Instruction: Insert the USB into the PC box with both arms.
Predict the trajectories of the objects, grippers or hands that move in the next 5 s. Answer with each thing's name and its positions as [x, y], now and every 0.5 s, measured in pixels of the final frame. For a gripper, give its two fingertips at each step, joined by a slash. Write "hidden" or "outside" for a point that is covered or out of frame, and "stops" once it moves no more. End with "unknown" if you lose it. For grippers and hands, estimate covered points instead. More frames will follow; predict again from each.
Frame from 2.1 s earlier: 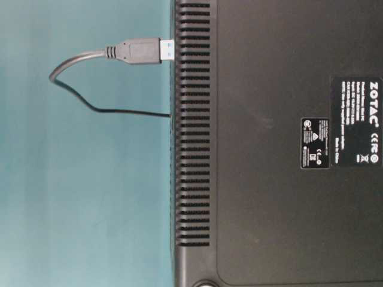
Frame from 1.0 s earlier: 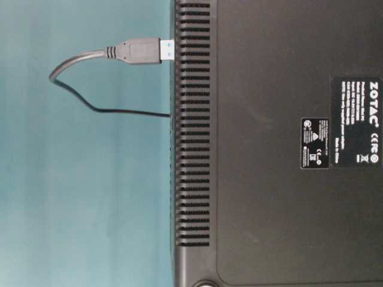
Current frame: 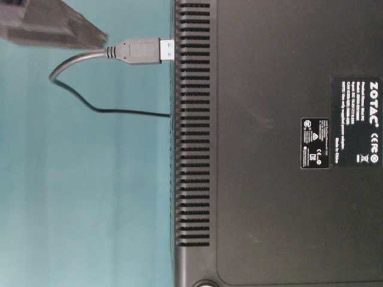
black USB cable plug: [141, 51] [141, 51] [141, 51] [141, 54] [134, 65] [110, 107] [120, 125] [135, 131] [135, 126] [137, 125] [144, 124]
black robot gripper: [106, 42]/[103, 41] [121, 43]/[127, 56] [138, 45]/[139, 57] [142, 53]/[141, 58] [130, 66]/[129, 69] [109, 107]/[107, 109] [122, 125]/[120, 125] [139, 132]/[137, 131] [143, 127]/[140, 126] [147, 126]/[144, 125] [154, 125]/[151, 124]

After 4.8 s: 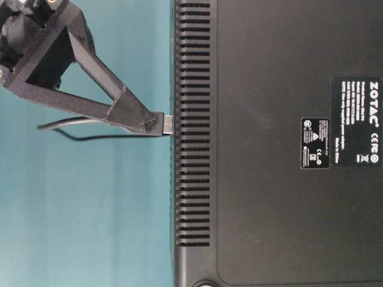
black robot gripper: [154, 124]/[151, 123] [155, 127]/[152, 125] [156, 127]/[153, 126] [157, 128]/[154, 127] [159, 126]/[156, 125] [168, 113]/[151, 121] [169, 114]/[150, 121] [150, 120]/[139, 123] [129, 126]/[128, 125] [130, 128]/[129, 127] [132, 131]/[130, 129]

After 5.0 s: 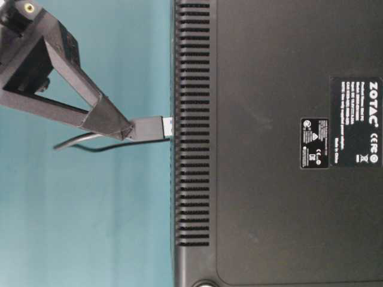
black robot gripper: [132, 131]/[130, 129] [136, 130]/[134, 128] [140, 128]/[138, 127] [141, 127]/[139, 126] [143, 126]/[141, 125] [144, 127]/[142, 126] [158, 120]/[142, 123] [131, 95]/[118, 97] [77, 56]/[74, 56] [44, 16]/[42, 16] outside

